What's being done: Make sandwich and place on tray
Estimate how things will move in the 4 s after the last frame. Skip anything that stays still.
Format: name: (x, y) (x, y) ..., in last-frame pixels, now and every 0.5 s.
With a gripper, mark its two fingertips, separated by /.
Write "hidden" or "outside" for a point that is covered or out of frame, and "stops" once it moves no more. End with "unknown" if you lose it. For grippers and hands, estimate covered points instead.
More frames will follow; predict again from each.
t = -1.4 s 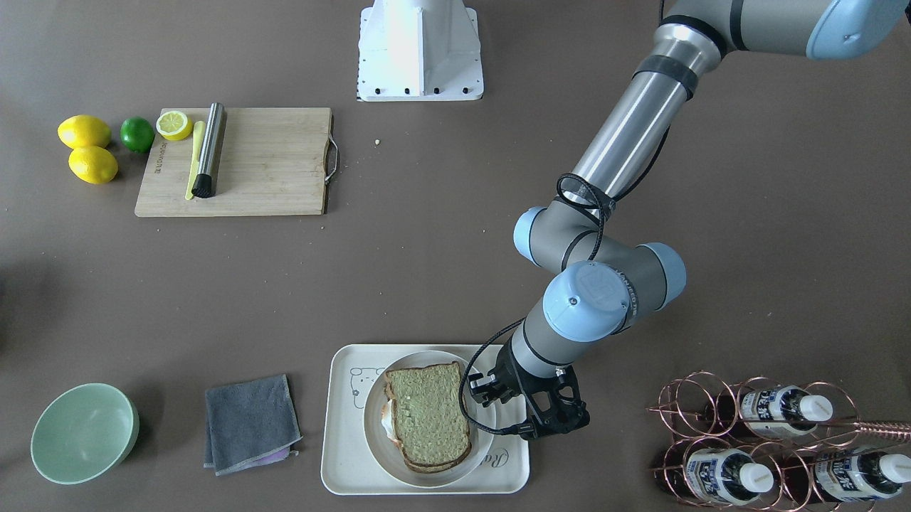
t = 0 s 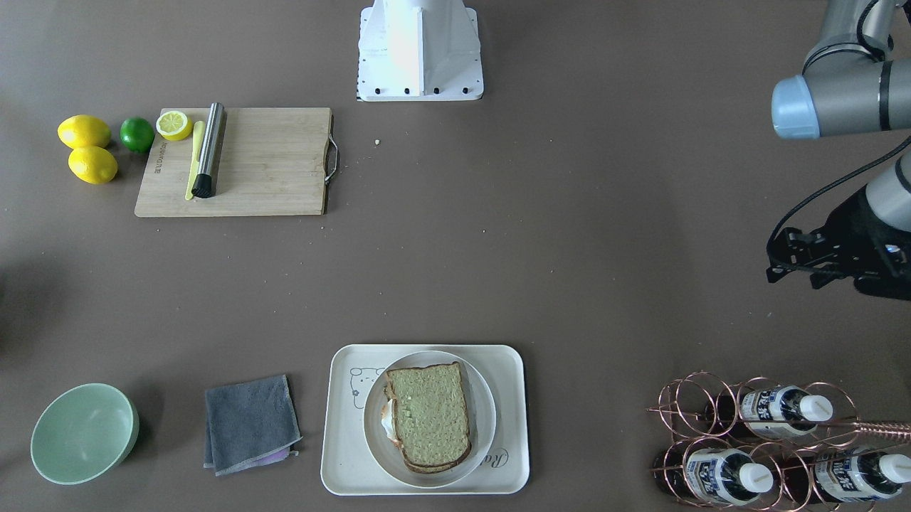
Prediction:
robot's left gripper: (800, 290)/(760, 285) outside/(871, 204) outside outside/(910, 128) outside outside outside stops

